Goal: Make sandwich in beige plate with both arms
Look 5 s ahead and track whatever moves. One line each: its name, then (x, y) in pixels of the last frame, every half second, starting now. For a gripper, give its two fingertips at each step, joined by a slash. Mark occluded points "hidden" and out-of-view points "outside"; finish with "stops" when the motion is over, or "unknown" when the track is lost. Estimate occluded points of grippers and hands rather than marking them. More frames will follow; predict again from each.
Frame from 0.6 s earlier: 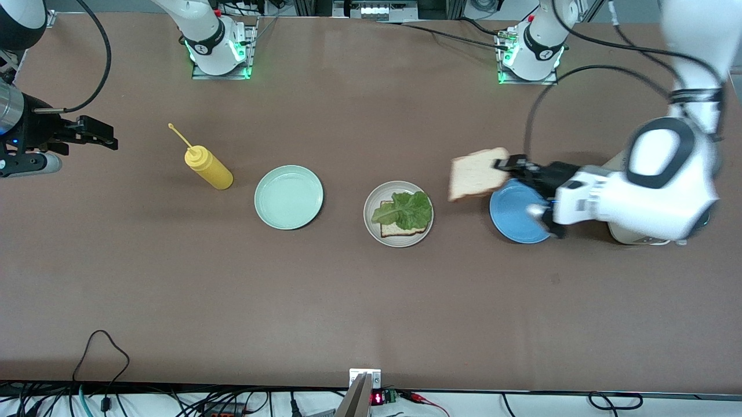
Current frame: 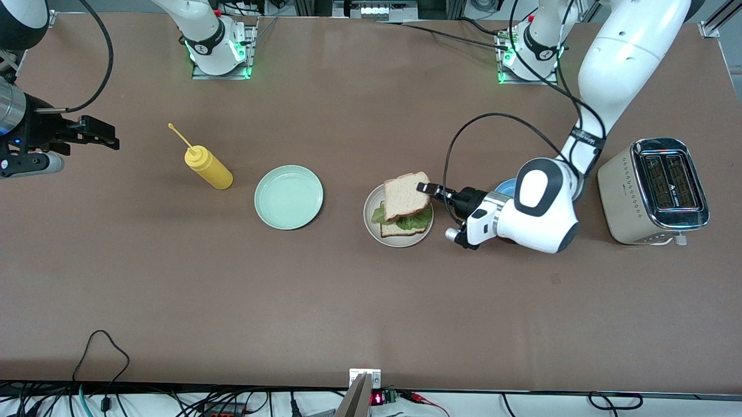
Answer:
white bread slice: (406, 196) (404, 202) (402, 208) (402, 212) (404, 214) stops
robot's left gripper: (417, 185)/(419, 186) (414, 197)/(416, 198) (411, 200)/(413, 201) (409, 205)/(417, 207) (420, 217)/(435, 222) (432, 222)/(449, 227) (473, 216)/(503, 227) (532, 230)/(570, 242) (627, 206)/(679, 211) (644, 159)/(692, 160) (629, 143)/(674, 143)

